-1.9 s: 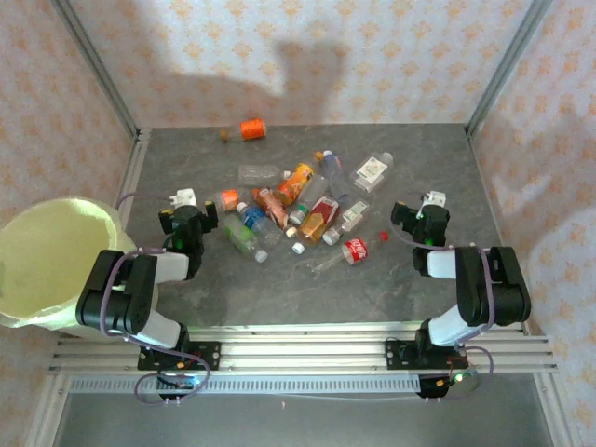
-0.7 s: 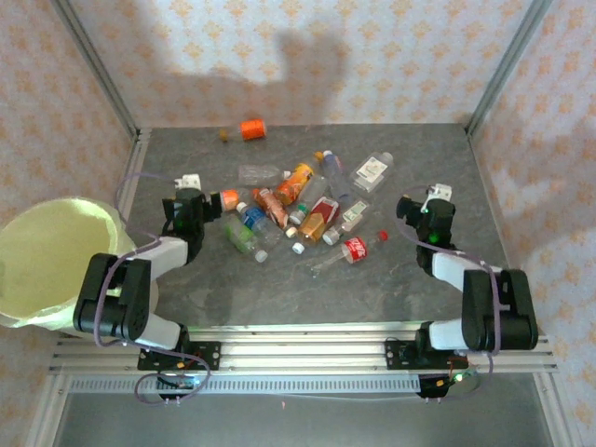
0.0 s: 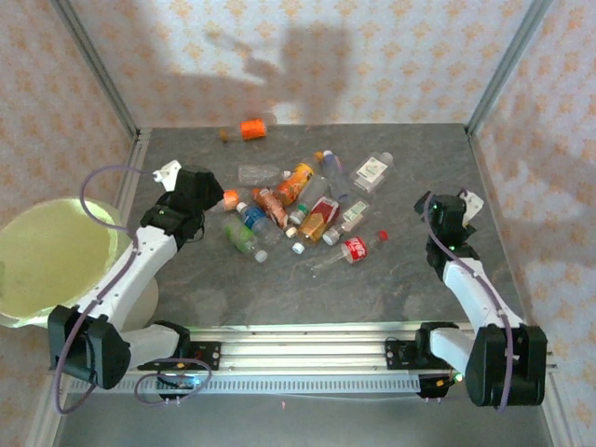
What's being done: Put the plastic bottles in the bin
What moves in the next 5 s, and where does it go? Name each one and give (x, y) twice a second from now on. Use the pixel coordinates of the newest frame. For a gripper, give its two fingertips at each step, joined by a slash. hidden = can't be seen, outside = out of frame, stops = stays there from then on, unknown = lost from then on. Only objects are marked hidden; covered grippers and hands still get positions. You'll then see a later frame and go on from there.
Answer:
green-label clear bottle: (243, 238) (243, 238) (243, 239) (240, 242) (227, 225) (131, 193) (77, 209) (58, 222) hidden hidden hidden
blue-label water bottle: (259, 223) (260, 223) (262, 222) (265, 220) (260, 221) (254, 225) (244, 232) (235, 238) (226, 244) (220, 247) (220, 248)
bin with yellow-green liner: (71, 269) (71, 269) (71, 269) (71, 269) (71, 269) (71, 269) (71, 269) (73, 266) (78, 259) (82, 253) (86, 248)
left gripper: (181, 186)/(216, 189) (210, 233)/(244, 216) (217, 239)/(254, 221) (224, 244)/(254, 229) (211, 223)/(237, 211) (112, 201)/(148, 183) (56, 222)/(88, 193) (44, 231)/(74, 201) (58, 219)/(93, 197) (63, 209)/(103, 189) (57, 201)/(106, 177)
right gripper: (422, 199)/(470, 228) (424, 201)/(471, 233) (423, 202)/(472, 233) (422, 204)/(472, 234) (417, 203)/(467, 225) (413, 198)/(462, 215) (410, 197)/(459, 211) stops

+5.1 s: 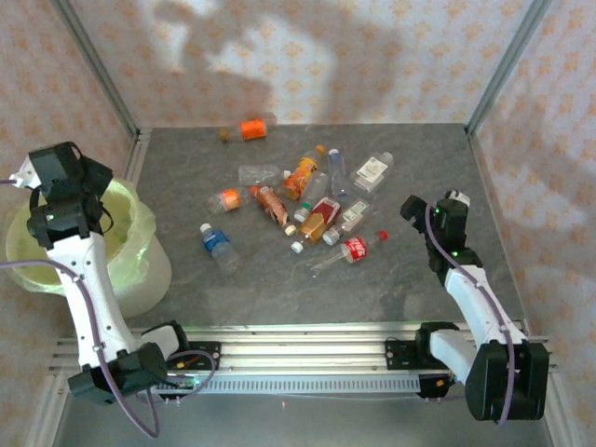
blue-label water bottle: (220, 248) (222, 246) (224, 246) (225, 245) (229, 240) (233, 233) (227, 192) hidden hidden (55, 216) (52, 236)
left gripper: (56, 199)/(106, 175) (104, 170)/(159, 160) (182, 182)/(226, 176) (206, 236)/(245, 219) (209, 242)/(248, 224) (220, 237)/(249, 223) (213, 195)/(241, 185) (148, 182)/(179, 168) (71, 194)/(101, 172) (40, 230)/(60, 202) (43, 253)/(62, 220)
right gripper: (408, 201)/(456, 214) (403, 200)/(451, 212) (399, 201)/(446, 212) (400, 206)/(446, 218) (398, 209)/(444, 220) (397, 209)/(443, 219) (386, 203)/(430, 210) (370, 197)/(409, 199) (356, 191)/(390, 189) stops

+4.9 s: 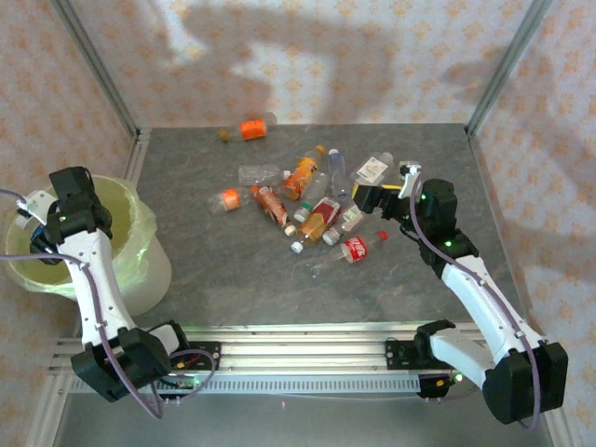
Coca-Cola bottle with red cap: (346, 254) (346, 254) (346, 254) (346, 254) (346, 254) (346, 254) (347, 255) (347, 256) (341, 240) (332, 213) (316, 210)
left gripper: (42, 250)/(60, 222) (45, 261)/(72, 215) (53, 227)/(94, 199) (64, 193)/(117, 183) (118, 169)/(175, 163) (251, 168)/(282, 177) (283, 172)/(306, 186) (283, 172)/(305, 185) (290, 174)/(313, 190) (309, 180)/(331, 202) (313, 187)/(333, 209)
right gripper: (355, 190)/(388, 186) (355, 189)/(388, 186) (356, 184)/(388, 189) (358, 180)/(389, 192) (366, 192)/(391, 209) (367, 215)/(388, 248) (363, 232)/(382, 266) (363, 234)/(379, 257) (356, 213)/(372, 229) (342, 182)/(362, 191) (326, 178)/(349, 186)

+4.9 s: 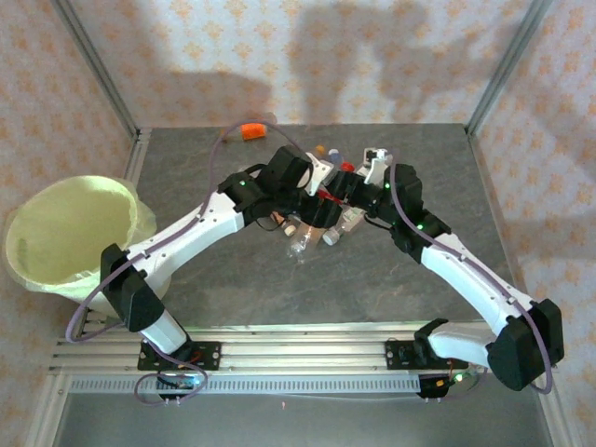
Coca-Cola bottle with red cap: (319, 211) (305, 206) (245, 180) (149, 167) (68, 192) (55, 216) (69, 227) (76, 240) hidden hidden hidden
left gripper: (318, 186)/(337, 210) (302, 188)/(322, 204) (234, 174)/(261, 174) (131, 171)/(166, 152) (46, 198)/(79, 172) (36, 223)/(62, 198) (54, 237)/(77, 212) (60, 245)/(88, 218) (60, 216)/(101, 193) (61, 189)/(114, 169) (117, 167)/(166, 156)
right gripper: (329, 181)/(350, 185) (319, 170)/(347, 187) (331, 162)/(360, 176) (336, 161)/(364, 174) (336, 164)/(363, 176) (337, 166)/(364, 178) (337, 169)/(364, 180) (336, 170)/(363, 181) (335, 171)/(362, 182) (334, 171)/(361, 183) (343, 185)/(370, 205)

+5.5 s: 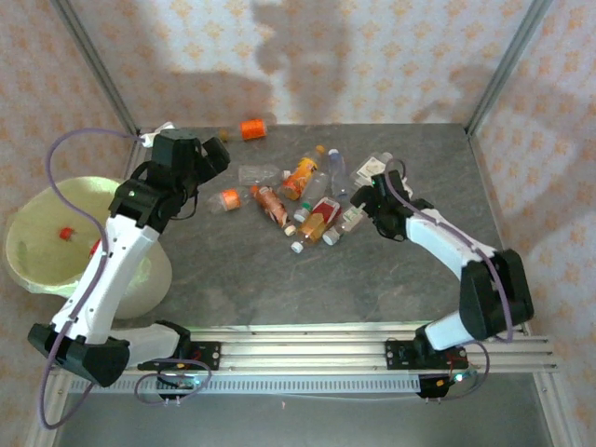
clear bottle with white label and white cap: (348, 220) (348, 220) (351, 221) (360, 219) (355, 207) (340, 197) (329, 192) (319, 189) (292, 184) (207, 166) (132, 156)
left gripper: (173, 145)/(219, 142) (168, 157)/(214, 156) (167, 165)/(212, 165) (202, 162)/(241, 169) (268, 172)/(297, 188) (308, 182)/(333, 200) (322, 184)/(344, 200) (310, 183)/(332, 195) (279, 183)/(305, 185) (192, 175)/(223, 162) (114, 172)/(148, 148)
right gripper: (352, 199)/(379, 226) (347, 202)/(376, 230) (347, 205)/(372, 229) (356, 200)/(376, 217) (352, 187)/(373, 199) (341, 176)/(362, 187) (334, 170)/(354, 182) (337, 164)/(363, 176) (351, 150)/(387, 162) (360, 162)/(397, 177) (366, 171)/(404, 189)

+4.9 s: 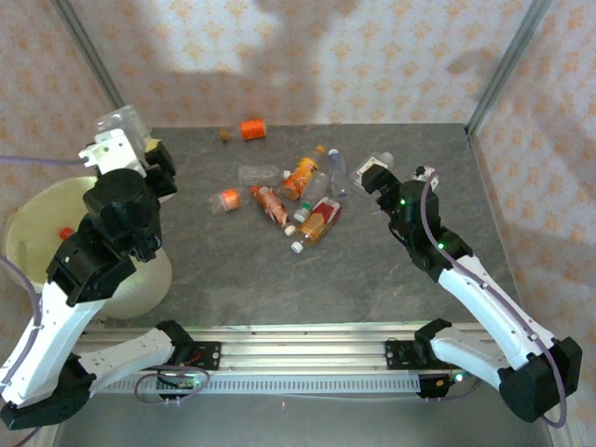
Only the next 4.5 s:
clear bottle with white label and white cap: (139, 152) (88, 184) (41, 221) (40, 238) hidden hidden hidden hidden hidden hidden
left gripper: (122, 168)/(156, 143) (65, 201)/(95, 172) (12, 238)/(38, 204) (17, 259)/(36, 220) (10, 268)/(30, 217) (56, 209)/(97, 184) (137, 159)/(186, 155) (223, 157)/(260, 152) (221, 190)/(253, 172) (220, 213)/(239, 182)
right gripper: (367, 171)/(405, 189) (362, 172)/(399, 189) (356, 172)/(392, 187) (351, 168)/(385, 182) (347, 171)/(381, 184) (350, 173)/(383, 187) (353, 176)/(386, 190) (354, 179)/(388, 193) (356, 182)/(390, 196) (360, 185)/(396, 198)

